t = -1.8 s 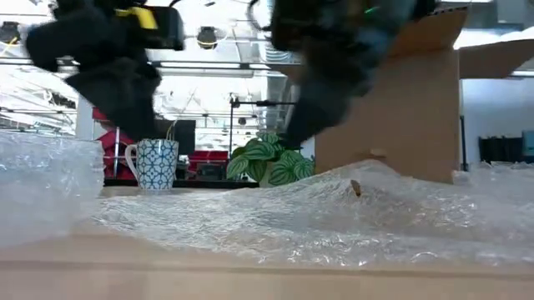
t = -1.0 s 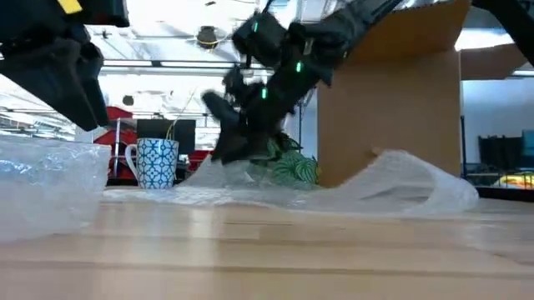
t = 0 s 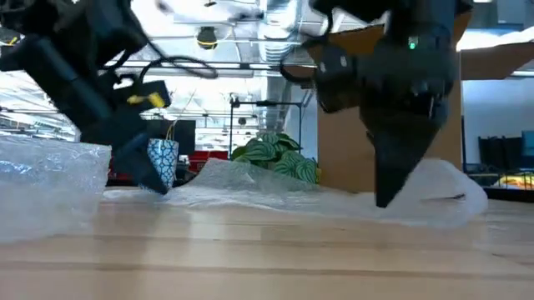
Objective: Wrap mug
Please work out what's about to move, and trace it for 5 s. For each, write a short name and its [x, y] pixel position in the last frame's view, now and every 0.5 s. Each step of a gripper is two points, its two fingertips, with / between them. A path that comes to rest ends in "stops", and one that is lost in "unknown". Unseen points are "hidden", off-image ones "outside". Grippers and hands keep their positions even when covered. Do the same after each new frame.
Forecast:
yellow patterned mug: hidden hidden hidden hidden hidden hidden hidden hidden [491, 113] [392, 119] [283, 128]
bubble wrap sheet: [315, 196] [310, 190] [323, 191] [340, 194] [355, 197] [355, 205] [355, 212] [355, 218] [355, 221] stops
left gripper: [163, 195]/[168, 191] [159, 183]/[163, 179] [164, 186]/[168, 183] [171, 193]/[176, 190] [177, 196]/[182, 193] [175, 183]/[181, 180] [174, 171]/[180, 166] [175, 162]/[181, 157] [179, 160]/[187, 154] [145, 155]/[153, 149] [105, 151]/[113, 146]
right gripper: [381, 208]/[386, 205] [296, 156]/[304, 158] outside outside outside outside outside outside [492, 83]/[501, 77] [392, 91]/[399, 84] [280, 104]/[286, 96]

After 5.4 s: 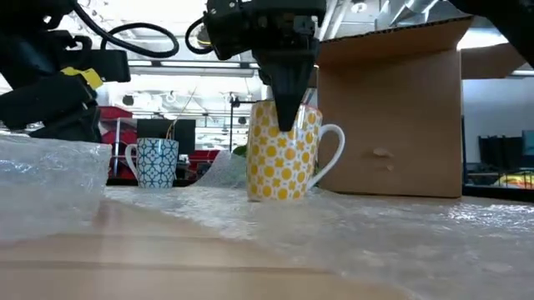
yellow patterned mug: [288, 152] [294, 150] [300, 149] stops
bubble wrap sheet: [355, 223] [355, 225] [355, 225] [355, 225] [355, 225] [355, 224] [350, 217] [330, 192] [326, 174] [329, 160] [328, 160]
left gripper: [96, 156]/[103, 152] [108, 152]/[114, 147] [123, 146]/[128, 141] [128, 154]/[134, 149] [127, 177]/[137, 175] [123, 181]/[134, 180] [175, 139]/[180, 135] [220, 46]/[225, 41] [250, 18]/[256, 14] [265, 37]/[272, 35] [275, 52]/[282, 45]
right gripper: [285, 132]/[289, 123] [295, 125]/[296, 117] [302, 120]/[301, 111] [306, 80]/[302, 73] outside outside outside outside outside outside outside

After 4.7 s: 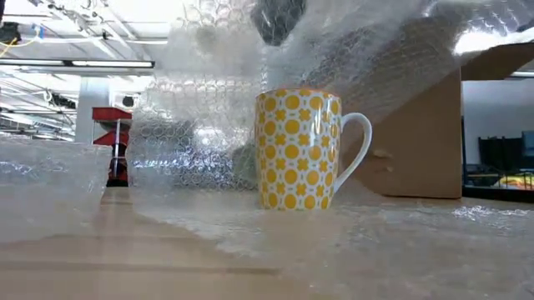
bubble wrap sheet: [330, 154] [326, 164] [323, 173] [321, 179] [319, 179] [318, 179] [330, 171] [350, 158] [347, 155] [349, 161] [355, 158]
left gripper: [271, 45]/[279, 43] [278, 56]/[284, 46] [285, 67]/[290, 49] [270, 72]/[278, 51] [224, 68]/[242, 52] [179, 65]/[206, 54] [163, 74]/[185, 67] [167, 92]/[174, 88] stops
right gripper: outside outside outside [394, 151]/[383, 142] [352, 108]/[343, 101] [310, 65]/[304, 60] [296, 71]/[291, 66] [299, 110]/[295, 105] [306, 91]/[302, 87] [301, 93]/[297, 89] [298, 130]/[295, 126]

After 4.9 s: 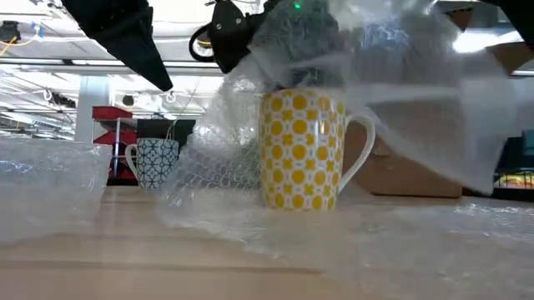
bubble wrap sheet: [355, 158] [355, 158] [350, 157] [353, 158] [355, 159] [357, 160] [361, 170] [362, 174] [360, 168] [361, 169] [362, 173]
right gripper: [299, 129]/[295, 125] [297, 133]/[294, 129] [307, 93]/[303, 89] [307, 97]/[303, 93] [307, 101]/[303, 96] [307, 104]/[304, 100] [307, 129]/[303, 125] [309, 132]/[306, 128] [317, 97]/[313, 93] [317, 79]/[313, 75] [310, 89]/[306, 85]

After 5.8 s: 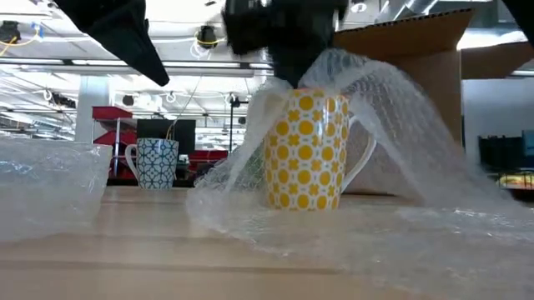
bubble wrap sheet: [363, 178] [366, 176] [375, 171] [374, 173] [373, 171] [374, 171] [374, 171] [375, 169] [375, 168] [382, 164] [387, 160]
right gripper: [299, 105]/[295, 101] [314, 110]/[310, 106] [312, 137]/[309, 133] [304, 97]/[300, 92] [296, 118]/[292, 114] [304, 104]/[300, 100] [308, 96]/[304, 92] [309, 94]/[305, 90] [309, 90]/[305, 86] [306, 117]/[302, 113] [304, 138]/[301, 134]

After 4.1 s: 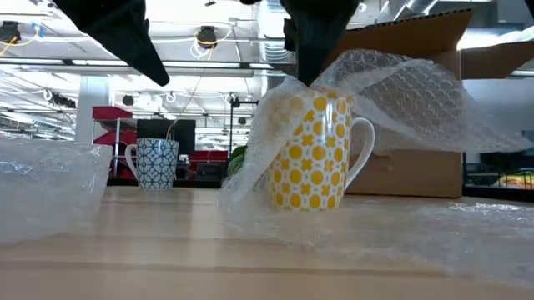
bubble wrap sheet: [375, 168] [384, 162] [386, 160] [385, 161] [384, 162] [384, 162] [384, 163] [375, 152] [352, 124] [326, 122] [319, 130]
left gripper: [163, 87]/[169, 81] [165, 86]/[171, 80] [165, 86]/[172, 80] [165, 86]/[172, 80] [166, 85]/[173, 79] [168, 84]/[175, 77] [171, 82]/[177, 75] [178, 80]/[186, 71] [195, 74]/[205, 65] [212, 97]/[225, 90] [221, 104]/[233, 95]
right gripper: [309, 88]/[305, 84] [305, 124]/[302, 120] [304, 138]/[301, 134] [304, 137]/[301, 133] [305, 137]/[301, 133] outside outside outside outside [310, 57]/[305, 52] [321, 87]/[312, 81]

